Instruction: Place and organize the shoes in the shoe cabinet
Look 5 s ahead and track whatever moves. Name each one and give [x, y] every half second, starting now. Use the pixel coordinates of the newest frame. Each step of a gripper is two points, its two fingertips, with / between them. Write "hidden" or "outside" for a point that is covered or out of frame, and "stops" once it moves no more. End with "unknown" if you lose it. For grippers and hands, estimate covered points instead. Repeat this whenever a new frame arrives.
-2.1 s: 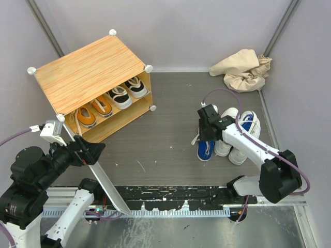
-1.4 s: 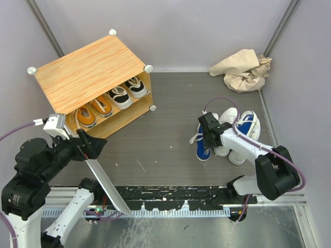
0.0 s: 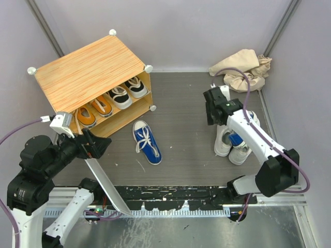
blue sneaker: [243, 130] [243, 130] [242, 128] [239, 124] [180, 134] [165, 138] [165, 134] [164, 130] stops
robot's left gripper: [93, 137]/[110, 139] [95, 139]/[112, 144] [96, 143]/[111, 151] [95, 146]/[109, 156] [95, 144]/[109, 151] [102, 137]/[117, 141] [102, 135]/[118, 137] [101, 133]/[118, 134] [102, 134]/[118, 135] [100, 137]/[116, 138] [100, 137]/[117, 139]
robot's right gripper: [216, 122]/[235, 120] [224, 129]/[241, 130] [226, 140]/[240, 141] [232, 131]/[234, 131] [179, 134]/[180, 134] [177, 148]/[186, 143] [169, 146]/[176, 141] [167, 136]/[170, 134] [155, 146]/[165, 138] [158, 151]/[169, 144] [159, 147]/[170, 140]

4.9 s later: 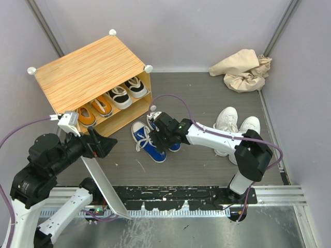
blue sneaker: [148, 142] [148, 142] [149, 142] [146, 143] [137, 140] [127, 124] [125, 116] stops
blue sneaker: [163, 131] [163, 131] [163, 132] [159, 133] [148, 130] [138, 115] [136, 108] [136, 108] [136, 108] [135, 108] [133, 103]
robot's right gripper: [159, 149]/[170, 141] [158, 149]/[168, 141] [160, 149]/[170, 143] [163, 148]/[163, 147] [151, 140]/[151, 140] [144, 126]/[144, 126] [133, 115]/[140, 111] [140, 119]/[149, 112] [145, 124]/[153, 117] [149, 120]/[150, 119] [144, 113]/[146, 112]

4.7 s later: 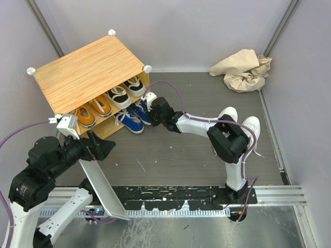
blue sneaker: [125, 116] [125, 116] [125, 116] [125, 116] [125, 116] [125, 116] [125, 116] [124, 115] [120, 107] [118, 103] [117, 101]
blue sneaker: [135, 107] [132, 100] [131, 97] [129, 93] stops
robot's right gripper: [149, 119]/[150, 118] [144, 110]/[145, 109] [144, 109]/[145, 108] [141, 105]/[144, 103] [139, 103]/[149, 98] [143, 108]/[153, 101] [137, 125]/[145, 117] [138, 124]/[139, 123] [136, 116]/[137, 115] [130, 113]/[131, 112] [129, 110]/[135, 107]

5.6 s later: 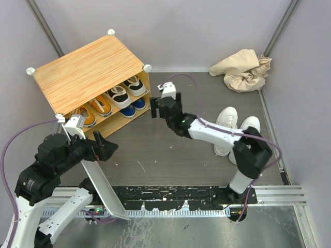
white sneaker: [226, 132] [226, 132] [226, 132] [224, 131] [214, 132] [161, 145] [154, 146] [134, 157] [125, 159] stops
white sneaker: [245, 141] [245, 141] [245, 141] [243, 139] [232, 136] [176, 136] [168, 135] [145, 145] [135, 144] stops
robot's left gripper: [100, 143]/[117, 145] [103, 143]/[119, 148] [104, 143]/[120, 150] [104, 143]/[119, 149] [99, 139]/[116, 143] [95, 132]/[111, 134] [96, 131]/[114, 131] [99, 130]/[117, 129] [99, 130]/[116, 130] [98, 132]/[116, 132] [98, 134]/[115, 134]
robot's right gripper: [156, 107]/[173, 103] [222, 128]/[242, 135] [230, 138]/[247, 147] [228, 142]/[243, 151] [218, 142]/[221, 142] [173, 148]/[177, 146] [165, 147]/[169, 144] [144, 158]/[146, 155] [134, 156]/[141, 148] [136, 153]/[143, 142] [144, 173]/[149, 163]

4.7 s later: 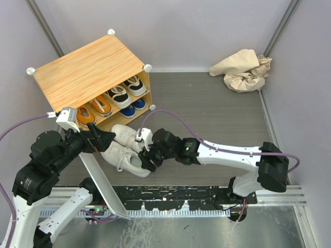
white sneaker: [125, 159] [125, 159] [124, 158] [122, 155] [115, 147] [107, 139] [102, 136] [102, 135] [102, 135] [102, 134] [96, 131]
robot's right gripper: [142, 167]/[147, 157] [143, 172]/[148, 162] [131, 163]/[135, 153] [133, 153]/[134, 153] [120, 137]/[121, 136] [112, 135]/[113, 134] [110, 144]/[118, 135] [110, 153]/[119, 139] [106, 153]/[115, 139] [109, 144]/[110, 142] [101, 140]/[104, 137]

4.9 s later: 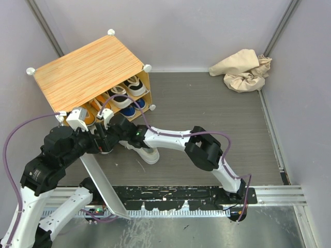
white sneaker: [96, 131] [91, 128] [86, 125] [83, 123] stops
robot's left gripper: [100, 137]/[118, 136] [100, 140]/[117, 139] [100, 141]/[118, 140] [101, 142]/[119, 141] [103, 143]/[120, 142] [102, 143]/[120, 142] [102, 143]/[119, 143] [102, 144]/[119, 143] [102, 146]/[119, 145] [100, 147]/[117, 147] [99, 146]/[115, 148]
robot's right gripper: [102, 140]/[105, 137] [95, 135]/[98, 132] [93, 133]/[96, 130] [91, 132]/[94, 129] [93, 137]/[102, 128] [95, 135]/[96, 134] [96, 140]/[97, 140] [97, 138]/[98, 138] [99, 141]/[100, 140] [114, 143]/[122, 135] [155, 147]/[167, 138]

